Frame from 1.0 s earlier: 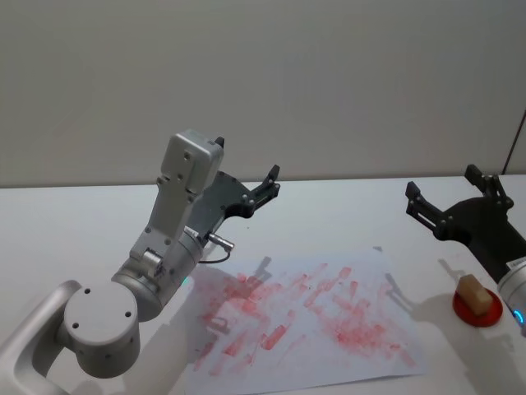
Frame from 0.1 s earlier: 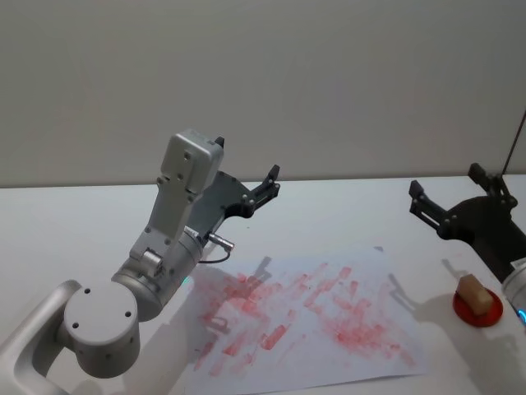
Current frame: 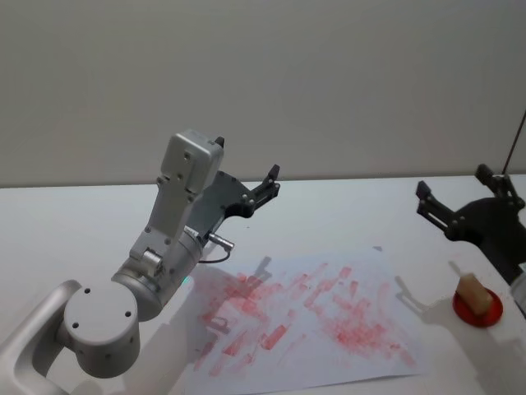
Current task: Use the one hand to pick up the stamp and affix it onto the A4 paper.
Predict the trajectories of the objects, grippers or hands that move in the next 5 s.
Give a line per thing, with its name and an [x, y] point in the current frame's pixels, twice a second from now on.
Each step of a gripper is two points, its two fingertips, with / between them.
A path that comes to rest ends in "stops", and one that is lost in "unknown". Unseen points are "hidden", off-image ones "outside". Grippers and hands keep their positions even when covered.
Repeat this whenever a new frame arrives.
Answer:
wooden block stamp: [474, 295] [474, 295] [474, 295] [474, 295] [474, 295] [473, 295] [469, 296] [457, 278] [419, 251] [373, 250] [346, 280]
robot's right gripper: [421, 189]/[477, 173] [478, 228]/outside [486, 265]/outside [472, 293]/[523, 282] [453, 301]/[501, 288] [452, 298]/[483, 289] [461, 296]/[472, 292] [453, 279]/[463, 275] [416, 252]/[425, 246] [363, 250]/[371, 243] [338, 282]/[345, 276]

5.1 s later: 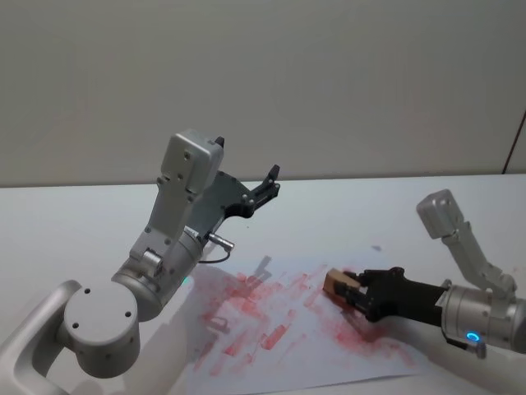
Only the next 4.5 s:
wooden block stamp: [341, 286] [342, 272] [344, 258] [391, 261] [439, 263] [477, 268] [480, 281] [478, 288] [476, 295] [473, 302]
robot's right gripper: [337, 289]/[344, 282] [335, 294]/[341, 287] [340, 259]/[346, 251] [379, 218]/[388, 210] [443, 238]/[453, 233] [474, 272]/[484, 268] [474, 283]/[485, 278] [468, 293]/[478, 288] [456, 299]/[481, 287] [447, 305]/[490, 284]

